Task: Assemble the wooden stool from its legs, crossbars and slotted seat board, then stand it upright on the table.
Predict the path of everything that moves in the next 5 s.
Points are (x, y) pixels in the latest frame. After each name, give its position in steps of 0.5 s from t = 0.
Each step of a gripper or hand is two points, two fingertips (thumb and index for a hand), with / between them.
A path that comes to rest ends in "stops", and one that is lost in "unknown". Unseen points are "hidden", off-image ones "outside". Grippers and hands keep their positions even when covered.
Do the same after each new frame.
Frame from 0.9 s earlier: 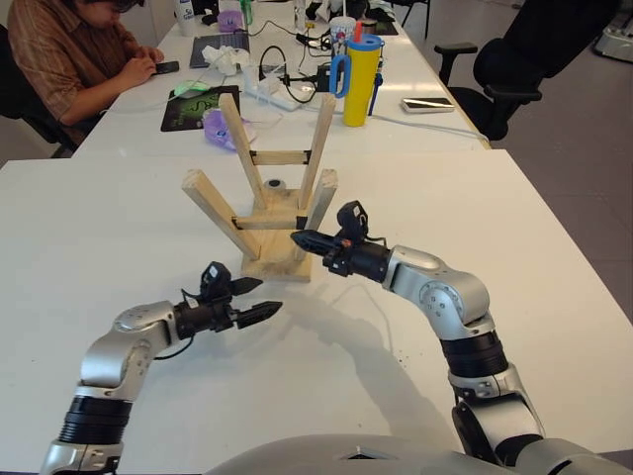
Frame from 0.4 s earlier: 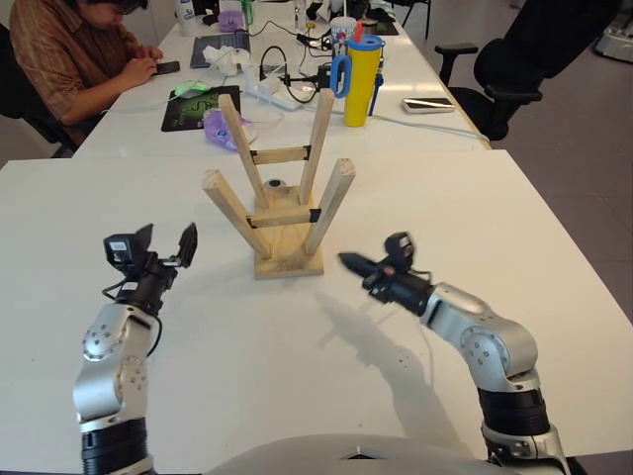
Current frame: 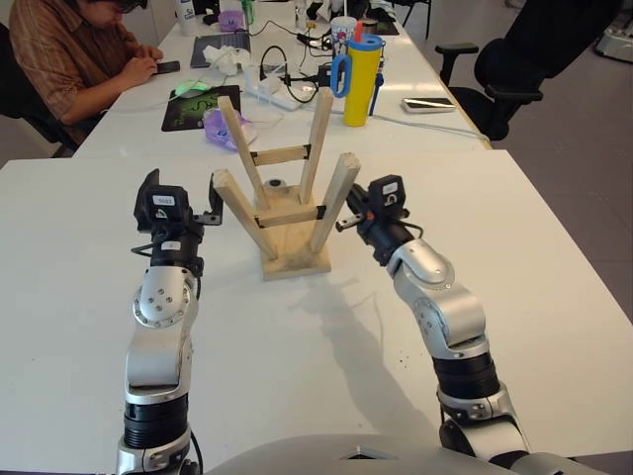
wooden stool: (287, 196) (280, 197) (277, 206) (301, 228) (301, 228) (301, 228) (309, 211) (334, 166) (316, 201) (309, 207) (300, 215)
left gripper: (157, 169)/(215, 172) (151, 227)/(198, 241) (227, 267)/(251, 296) (212, 254)/(243, 278) (211, 274)/(245, 295) (218, 276)/(252, 297) (213, 265)/(252, 277) (210, 197)/(251, 207) (207, 218)/(246, 225) (209, 252)/(248, 258) (244, 274)/(270, 303)
right gripper: (348, 187)/(352, 184) (375, 187)/(379, 184) (297, 204)/(298, 199) (280, 244)/(281, 239) (352, 249)/(354, 246) (368, 251)/(371, 248) (376, 246)/(379, 243) (384, 242)/(387, 239) (397, 209)/(400, 206) (387, 208)/(391, 205) (387, 202)/(391, 199)
hand on the right: (151, 53)/(160, 59) (145, 55)/(153, 60) (152, 53)/(160, 59) (153, 54)/(161, 60) (152, 55)/(160, 61) (153, 56)/(161, 61) (152, 54)/(161, 60) (150, 53)/(158, 59) (148, 53)/(156, 59) (148, 53)/(156, 59) (163, 54)/(179, 57)

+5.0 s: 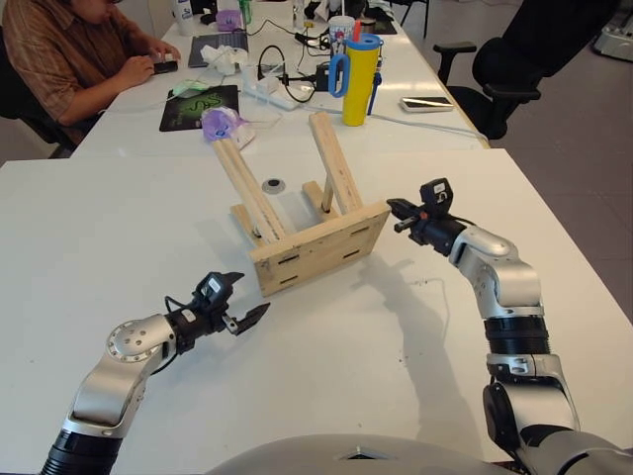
wooden stool: (300, 215) (300, 215) (297, 212) (265, 142) (219, 133) (211, 135) (212, 136) (205, 129) (194, 118) stops
left gripper: (244, 274)/(270, 303) (253, 260)/(277, 284) (260, 266)/(275, 278) (214, 150)/(231, 149) (152, 128)/(165, 125) (131, 186)/(142, 179) (206, 205)/(226, 213) (207, 194)/(239, 203) (145, 171)/(189, 171) (233, 131)/(275, 134) (238, 135)/(281, 136)
right gripper: (387, 202)/(391, 199) (418, 206)/(422, 203) (410, 213)/(414, 210) (406, 217)/(410, 214) (398, 218)/(402, 215) (392, 220)/(396, 217) (386, 217)/(390, 214) (379, 210)/(383, 207) (372, 203)/(376, 200) (365, 172)/(369, 170) (342, 186)/(346, 184)
hand on the right: (163, 54)/(179, 57) (161, 54)/(174, 58) (163, 57)/(177, 60) (157, 55)/(169, 58) (154, 57)/(165, 60) (159, 57)/(171, 60) (160, 56)/(173, 59) (160, 56)/(173, 59) (159, 56)/(174, 59) (161, 58)/(180, 59) (157, 53)/(172, 54)

